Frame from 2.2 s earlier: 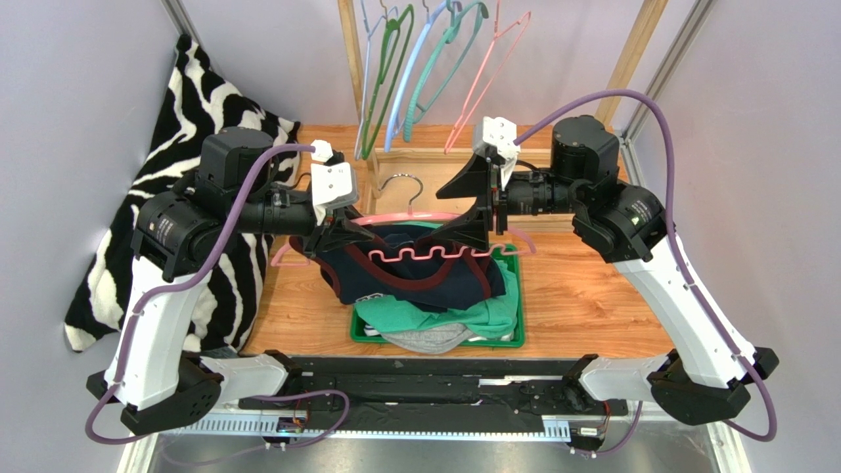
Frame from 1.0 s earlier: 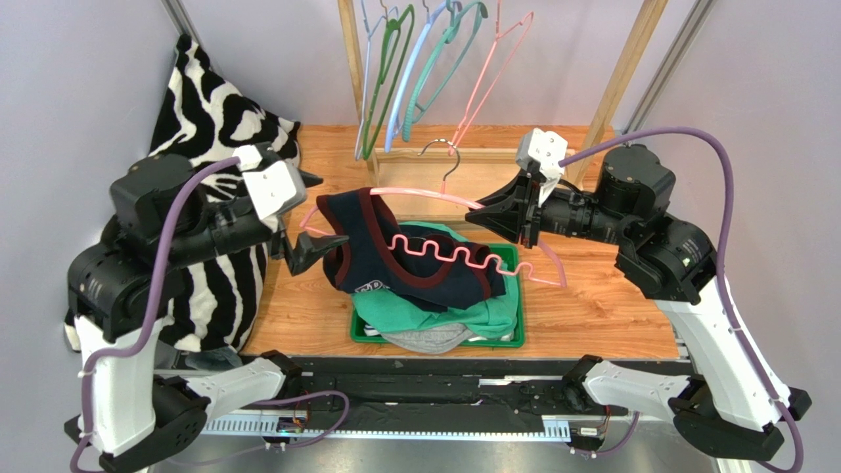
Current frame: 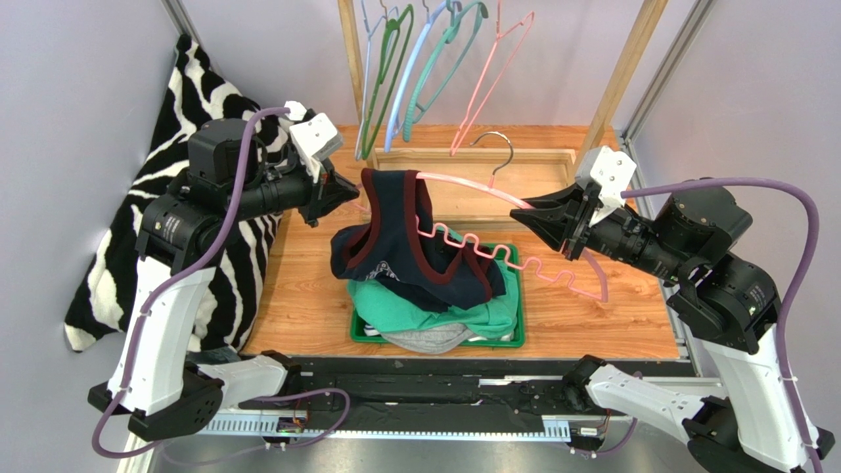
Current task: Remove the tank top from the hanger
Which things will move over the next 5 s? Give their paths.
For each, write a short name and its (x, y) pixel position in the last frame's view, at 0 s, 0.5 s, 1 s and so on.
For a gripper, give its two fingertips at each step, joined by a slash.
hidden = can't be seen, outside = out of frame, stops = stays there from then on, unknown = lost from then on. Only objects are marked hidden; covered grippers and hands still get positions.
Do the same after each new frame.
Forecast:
navy tank top with maroon trim: (411, 248) (412, 249) (416, 251) (418, 246) (415, 243) (415, 243) (415, 242) (412, 238) (418, 238) (422, 271) (425, 280)
pink hanger with wavy bar: (482, 222) (488, 225) (495, 231) (494, 225) (483, 214) (486, 216) (503, 225) (565, 243) (627, 217) (613, 199) (581, 180)
robot's left gripper: (359, 191)/(360, 192) (358, 193)/(358, 193) (355, 188)/(372, 230) (349, 193)/(369, 236) (385, 208)/(395, 236) (393, 207)/(393, 207) (373, 204)/(373, 204) (357, 184)/(357, 184) (402, 170)/(402, 170) (414, 256)/(414, 256) (419, 285)/(419, 285)
robot's right gripper: (509, 209)/(511, 206) (521, 214)/(523, 210) (531, 220)/(533, 217) (531, 214)/(533, 211) (512, 202)/(514, 199) (519, 208)/(521, 205) (526, 218)/(528, 215) (603, 244)/(606, 241) (673, 225)/(677, 223) (631, 188)/(635, 187) (604, 170)/(608, 169)

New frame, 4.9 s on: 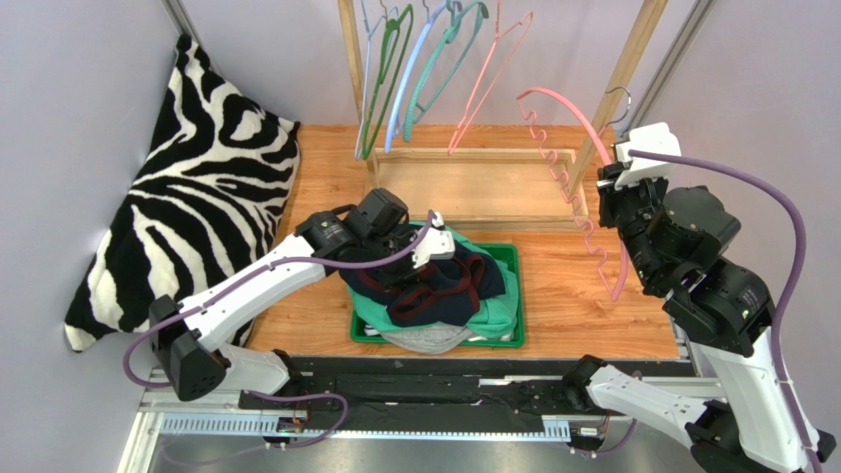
pink hanger with wavy bar: (580, 181) (587, 171) (566, 143) (554, 103) (566, 62) (598, 39) (574, 40) (574, 46) (594, 79) (583, 89) (582, 80)
wooden clothes rack: (489, 116) (489, 116) (489, 116) (489, 116) (489, 116) (489, 115) (490, 113) (492, 114) (504, 124) stops
thin pink hanger: (490, 74) (489, 74) (490, 74) (492, 75) (495, 79) (495, 76) (500, 73) (501, 73) (513, 81) stops
teal hanger: (444, 66) (444, 66) (444, 66) (444, 66) (444, 66) (444, 66) (451, 68) (452, 69) (469, 71) stops
light blue hanger: (414, 68) (414, 68) (414, 68) (414, 68) (414, 68) (415, 68) (418, 70) (425, 72) (449, 74) stops
dark green hanger: (388, 76) (388, 76) (388, 76) (388, 76) (388, 76) (388, 76) (389, 75) (391, 74) (410, 70) (399, 70) (409, 71)
thin pale blue hanger: (371, 76) (371, 76) (371, 76) (371, 76) (371, 76) (371, 76) (372, 75) (374, 74) (392, 70) (381, 68) (388, 71)
robot's left gripper: (417, 284)/(417, 284) (427, 284)/(427, 284) (423, 279)/(427, 304) (422, 277)/(428, 310) (408, 246)/(411, 288) (373, 213)/(381, 264) (362, 194)/(376, 243) (363, 195)/(379, 243) (363, 186)/(383, 233) (359, 178)/(383, 222) (347, 182)/(374, 222)
robot's right gripper: (603, 170)/(607, 169) (606, 162)/(610, 161) (577, 131)/(581, 130) (571, 97)/(575, 96) (592, 78)/(595, 77) (614, 65)/(618, 65) (592, 48)/(595, 47) (583, 52)/(586, 51) (559, 83)/(609, 77) (586, 76)/(643, 77) (581, 153)/(632, 156)

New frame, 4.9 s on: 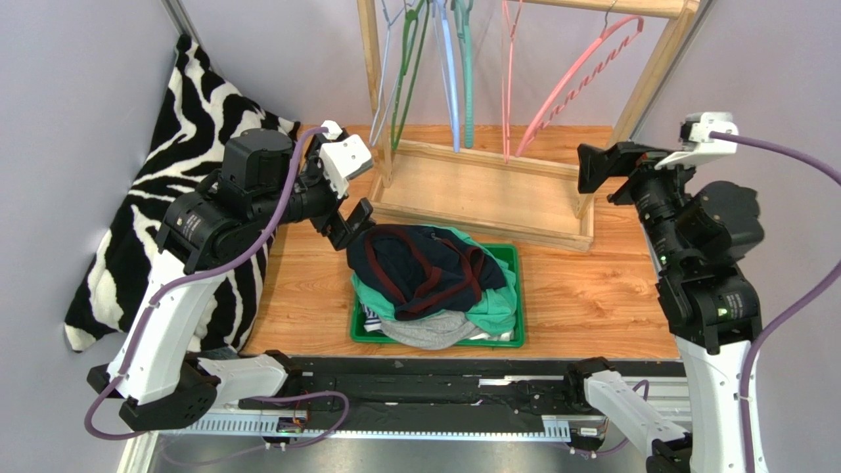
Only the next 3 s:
robot's left gripper: (349, 181)/(375, 221) (341, 186)/(368, 225) (340, 187)/(367, 225) (341, 188)/(368, 226) (344, 184)/(371, 221) (343, 185)/(371, 219) (331, 202)/(360, 237)
robot's right gripper: (581, 144)/(634, 144) (601, 202)/(607, 204) (606, 200)/(613, 205) (609, 164)/(609, 164) (604, 147)/(604, 147) (548, 131)/(586, 143) (523, 183)/(564, 185)

